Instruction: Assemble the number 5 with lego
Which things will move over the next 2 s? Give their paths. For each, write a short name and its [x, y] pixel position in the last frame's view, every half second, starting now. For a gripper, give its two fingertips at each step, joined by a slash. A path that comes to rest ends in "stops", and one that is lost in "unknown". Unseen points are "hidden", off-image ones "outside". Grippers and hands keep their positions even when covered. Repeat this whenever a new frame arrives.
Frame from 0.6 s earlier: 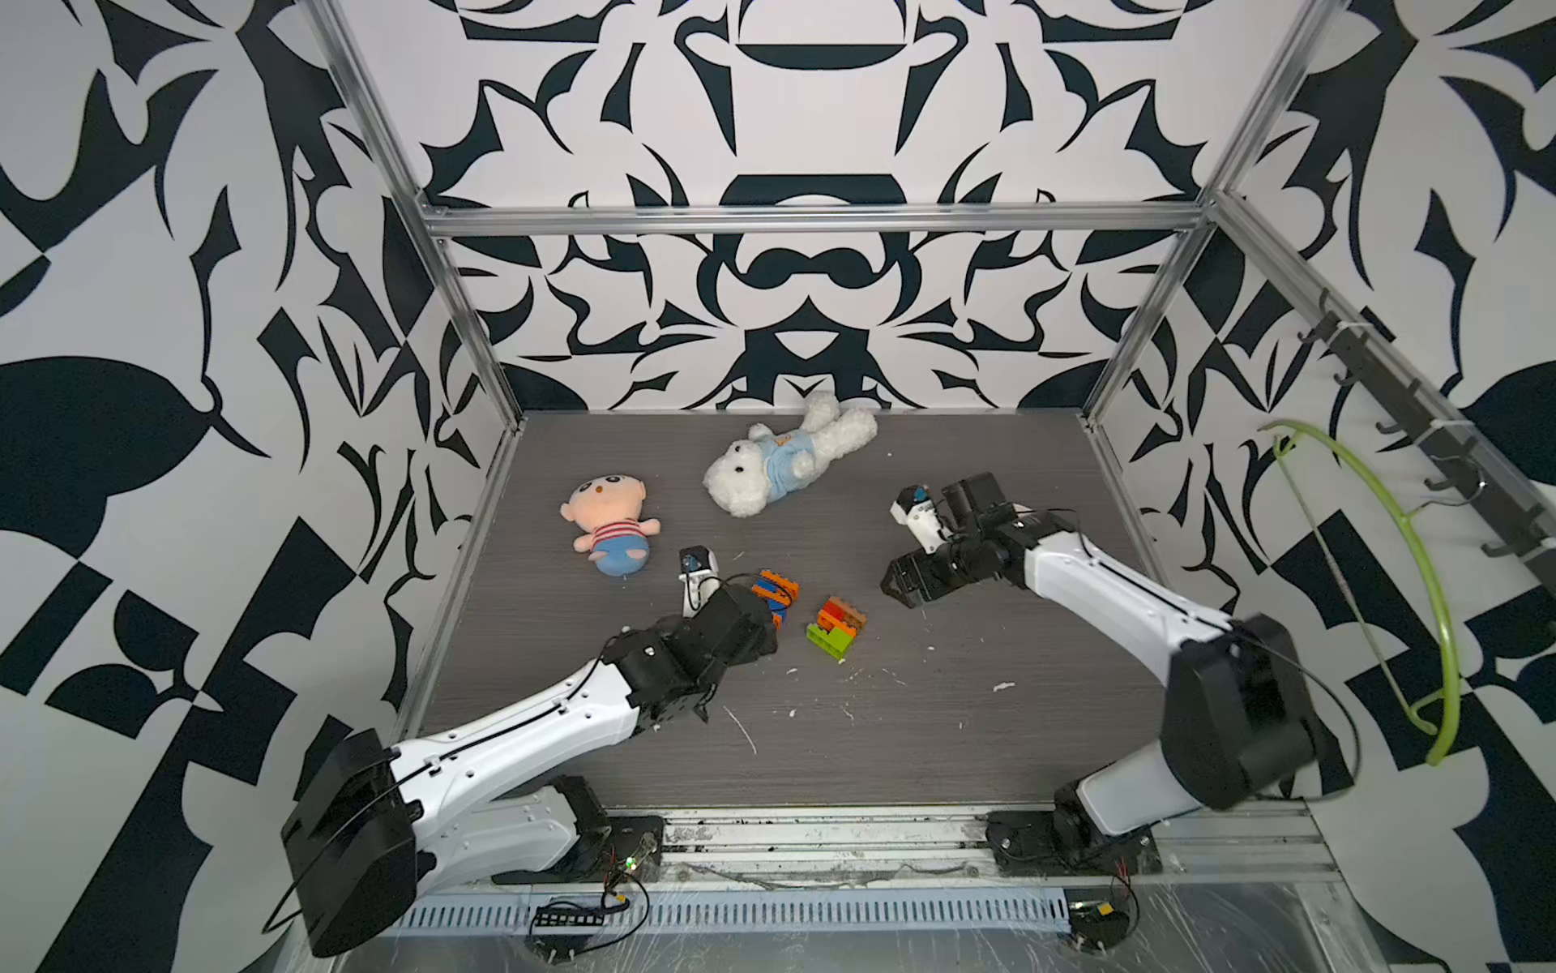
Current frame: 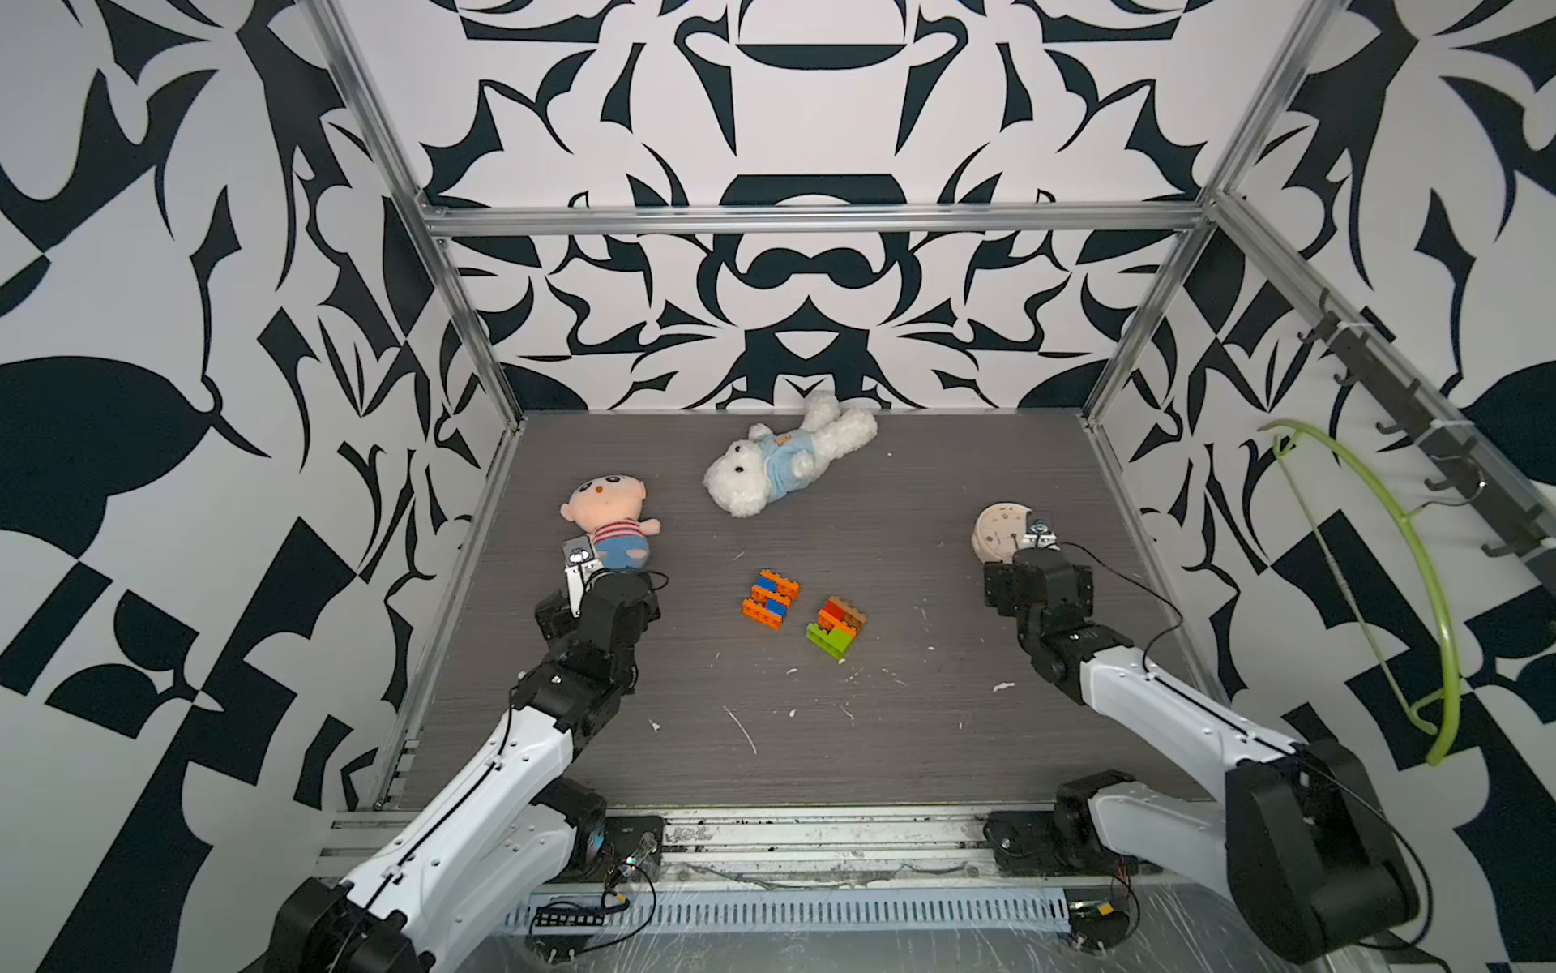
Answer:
left gripper: [605, 579]/[635, 584] [591, 564]/[622, 564] [587, 555]/[618, 554] stops

